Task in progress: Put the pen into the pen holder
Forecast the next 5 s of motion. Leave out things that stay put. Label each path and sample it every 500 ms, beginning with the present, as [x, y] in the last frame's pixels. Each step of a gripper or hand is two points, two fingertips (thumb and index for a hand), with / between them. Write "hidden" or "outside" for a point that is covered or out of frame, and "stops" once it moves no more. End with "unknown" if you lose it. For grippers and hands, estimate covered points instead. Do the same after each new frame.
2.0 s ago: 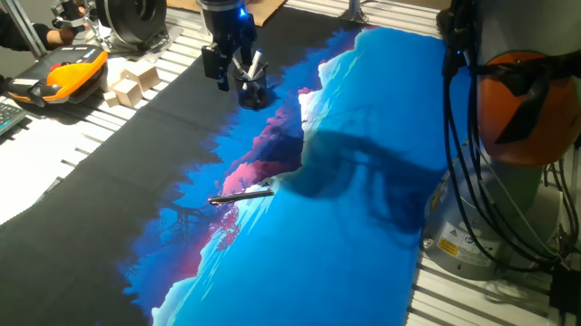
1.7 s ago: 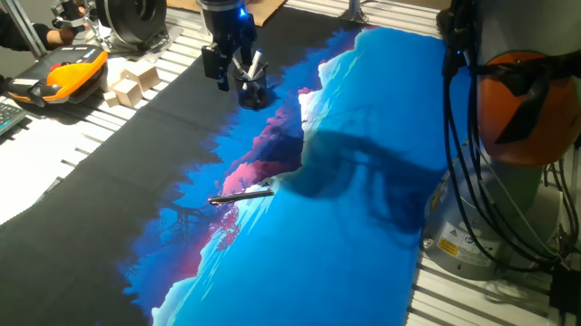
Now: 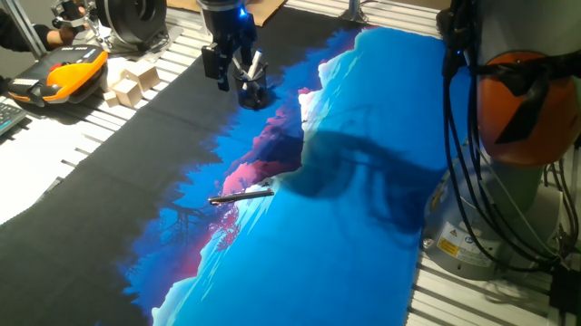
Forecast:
human hand: [73, 32]/[83, 11] [73, 31]/[83, 11] [73, 30]/[83, 10] [71, 26]/[83, 9] [68, 21]/[81, 7] [62, 6]/[73, 2] outside outside outside outside outside
gripper: [225, 88]/[247, 65] [225, 88]/[247, 65] [227, 87]/[246, 72] [233, 85]/[242, 78] [237, 82]/[237, 82] [237, 82]/[237, 82] [237, 83]/[237, 83] [237, 82]/[237, 82] [234, 85]/[234, 85] [225, 106]/[225, 106] [219, 132]/[222, 128]

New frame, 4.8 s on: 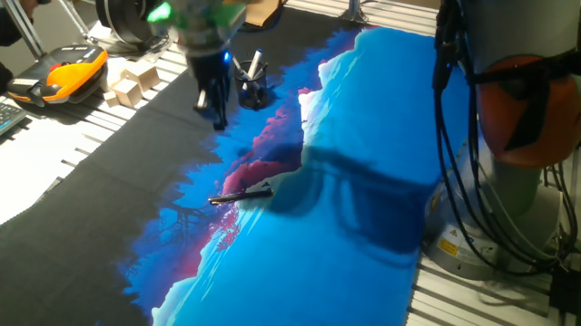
human hand: outside outside [31, 18]/[38, 5] [20, 26]/[27, 9] [17, 26]/[25, 10] [15, 27]/[22, 12] [15, 26]/[22, 11] [19, 27]/[38, 12] [21, 31]/[45, 11] [22, 36]/[50, 11] [23, 38]/[55, 12]
gripper: [220, 127]/[222, 124] [216, 149]/[221, 140] [215, 162]/[219, 153] [216, 169]/[217, 165] [212, 173]/[213, 170] [210, 173]/[210, 173] [211, 176]/[211, 174] [214, 187]/[218, 177] [216, 193]/[219, 182] [218, 198]/[221, 187] [219, 201]/[222, 190]

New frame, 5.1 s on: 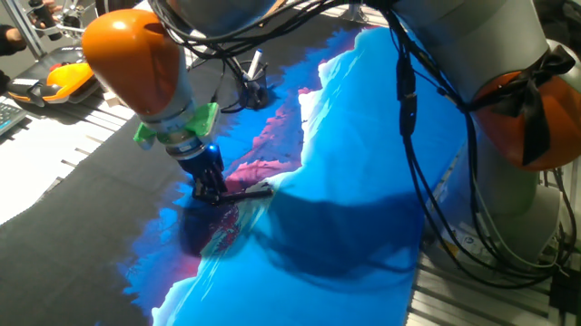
black pen: [241, 197] [241, 197] [241, 197] [241, 197] [241, 198] [241, 199] [240, 190] [240, 175] [239, 153] [232, 133] [231, 119]
human hand: [24, 38]/[56, 13] [24, 39]/[56, 14] [24, 39]/[57, 16] [24, 39]/[57, 17] [24, 39]/[57, 18] [24, 39]/[57, 18] [22, 36]/[53, 14] [19, 30]/[41, 9] [15, 25]/[27, 7] outside outside
gripper: [219, 201]/[222, 191] [219, 203]/[222, 192] [219, 203]/[221, 192] [219, 203]/[221, 192] [219, 203]/[221, 192] [220, 200]/[220, 195] [219, 193]/[220, 189] [218, 176]/[219, 172] [214, 153]/[215, 149] [209, 132]/[210, 127] [208, 111]/[210, 107]

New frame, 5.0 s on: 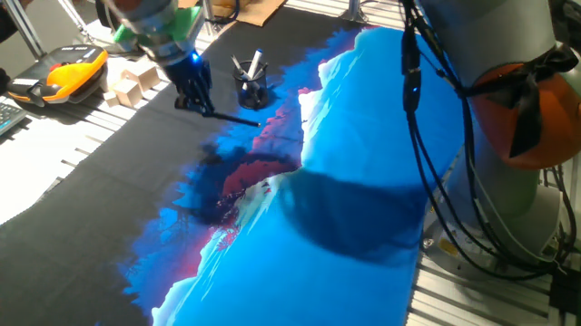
black pen: [231, 119] [233, 103] [235, 100] [233, 101] [231, 104] [231, 104] [231, 88] [231, 77] [232, 70] stops
gripper: [208, 111]/[210, 107] [212, 96]/[214, 92] [213, 90]/[216, 87] [213, 90]/[216, 87] [212, 90]/[216, 87] [213, 90]/[217, 87] [212, 72]/[216, 70] [212, 58]/[216, 55] [216, 52]/[220, 49] stops

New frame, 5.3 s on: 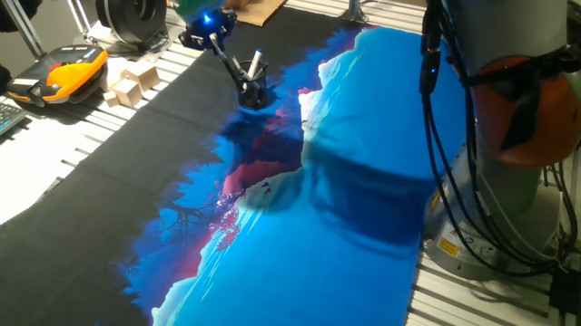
black pen: [232, 70] [233, 64] [234, 58] [235, 52] [235, 51] [235, 52] [234, 51] [234, 44] [233, 41] [231, 44] [231, 48]
gripper: [216, 50]/[220, 48] [216, 50]/[220, 48] [219, 39]/[223, 37] [221, 31]/[225, 28] [220, 31]/[224, 29] [220, 30]/[225, 28] [220, 30]/[225, 28] [220, 22]/[224, 19] [218, 14]/[222, 12] [216, 16]/[220, 14] [217, 21]/[221, 19]

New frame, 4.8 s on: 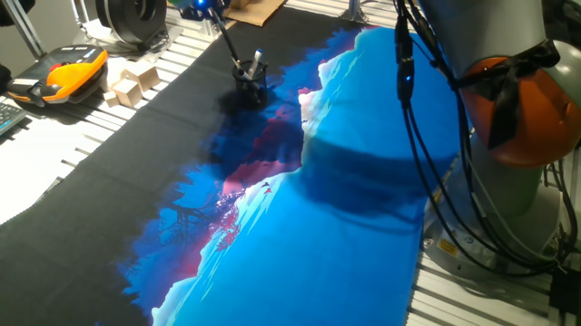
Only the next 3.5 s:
black pen: [231, 47] [231, 50] [232, 53] [235, 58] [236, 63] [238, 68] [239, 73] [239, 73]
gripper: [216, 19]/[220, 17] [219, 25]/[223, 23] [221, 31]/[225, 30] [223, 37]/[227, 35] [226, 43]/[231, 41] [228, 50]/[233, 49] stops

